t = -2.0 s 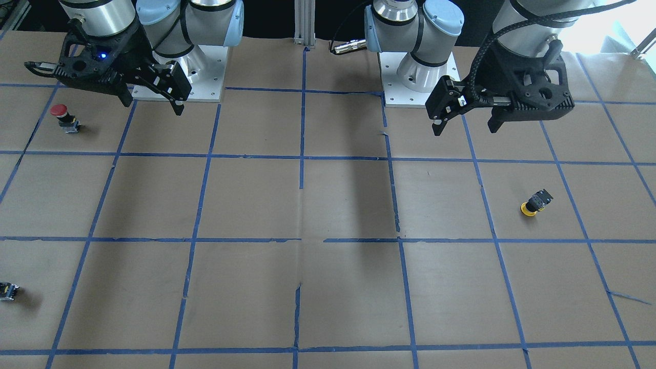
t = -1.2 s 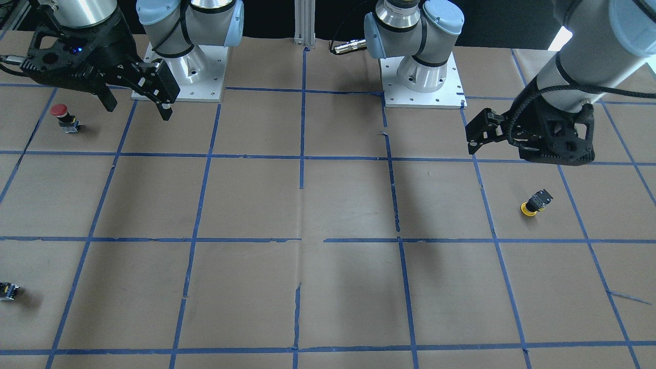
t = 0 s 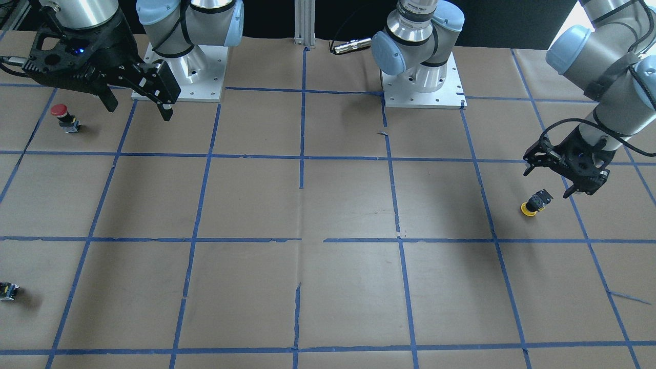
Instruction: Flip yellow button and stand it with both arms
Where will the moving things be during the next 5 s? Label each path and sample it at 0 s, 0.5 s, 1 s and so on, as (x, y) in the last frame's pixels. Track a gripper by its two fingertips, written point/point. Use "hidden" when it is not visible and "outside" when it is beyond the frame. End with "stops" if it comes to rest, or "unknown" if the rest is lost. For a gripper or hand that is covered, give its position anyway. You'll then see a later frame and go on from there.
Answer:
yellow push button: (536, 203) (536, 203) (537, 203) (539, 204) (527, 198) (466, 170) (402, 141) (359, 117) (330, 97) (301, 77) (293, 71)
robot's left gripper: (563, 193)/(527, 174) (558, 203)/(526, 183) (556, 207)/(528, 188) (548, 206)/(533, 195) (539, 199)/(524, 189) (486, 180)/(473, 168) (415, 149)/(406, 136) (351, 115)/(345, 97) (313, 87)/(312, 65) (304, 84)/(306, 61) (304, 86)/(306, 64)
robot's right gripper: (167, 117)/(116, 109) (168, 118)/(118, 110) (167, 119)/(117, 110) (166, 120)/(116, 110) (167, 119)/(117, 110) (166, 120)/(117, 109) (174, 125)/(137, 106) (186, 127)/(172, 105) (205, 120)/(198, 98) (241, 98)/(234, 78) (268, 94)/(258, 72)

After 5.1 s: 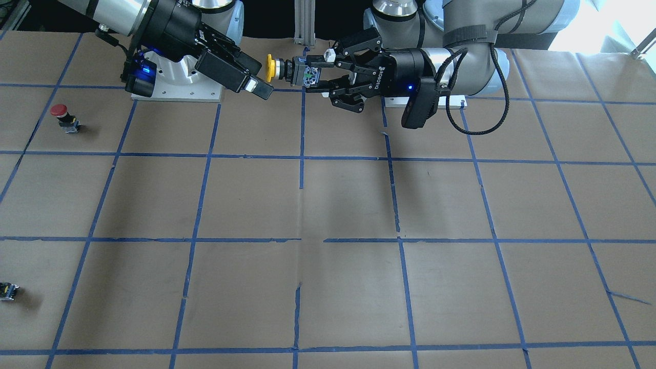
yellow push button: (293, 71) (293, 71) (293, 71) (293, 71) (293, 72) (267, 87) (224, 111) (164, 127) (118, 133) (83, 138) (56, 143)
robot's left gripper: (304, 86)/(306, 64) (304, 86)/(306, 64) (304, 86)/(306, 64) (304, 85)/(306, 62) (304, 88)/(307, 62) (310, 98)/(314, 51) (326, 105)/(319, 65) (369, 125)/(347, 94) (409, 142)/(377, 125) (460, 137)/(417, 132) (473, 142)/(424, 141)
robot's right gripper: (270, 93)/(260, 71) (274, 87)/(266, 64) (279, 87)/(273, 73) (279, 87)/(275, 77) (279, 87)/(275, 77) (272, 93)/(268, 82) (208, 123)/(207, 112) (153, 138)/(143, 129) (110, 139)/(93, 134) (78, 140)/(59, 140) (58, 144)/(39, 149)

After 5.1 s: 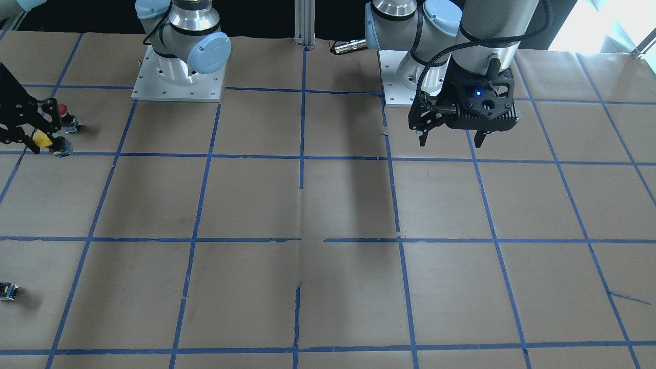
yellow push button: (52, 144) (45, 156) (41, 168) (39, 179) (42, 181) (45, 184) stops
robot's left gripper: (474, 144)/(424, 143) (476, 147)/(424, 146) (462, 148)/(412, 146) (461, 148)/(411, 146) (460, 148)/(411, 146) (461, 148)/(411, 146) (461, 148)/(411, 146) (462, 148)/(412, 145) (461, 147)/(411, 144) (478, 135)/(430, 136) (485, 120)/(436, 124)
robot's right gripper: (58, 146)/(38, 151) (57, 156)/(39, 165) (46, 165)/(29, 176) (45, 174)/(30, 185) (51, 179)/(36, 190) (53, 178)/(35, 192) (40, 169)/(2, 194) (28, 164)/outside (20, 158)/outside (12, 143)/outside (20, 130)/outside

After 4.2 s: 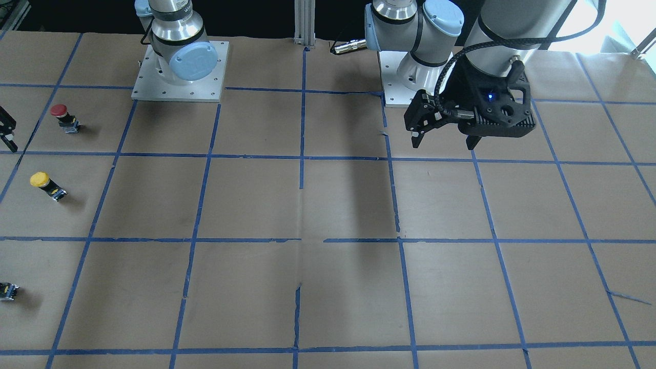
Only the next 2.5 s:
robot's left gripper: (467, 145)/(417, 143) (481, 126)/(433, 129) (487, 120)/(438, 123) (490, 122)/(440, 123) (496, 122)/(445, 122) (495, 125)/(444, 124)
robot's right gripper: (13, 151)/outside (10, 137)/outside (32, 127)/outside (85, 104)/(41, 91) (135, 109)/(89, 97) (177, 130)/(126, 123)

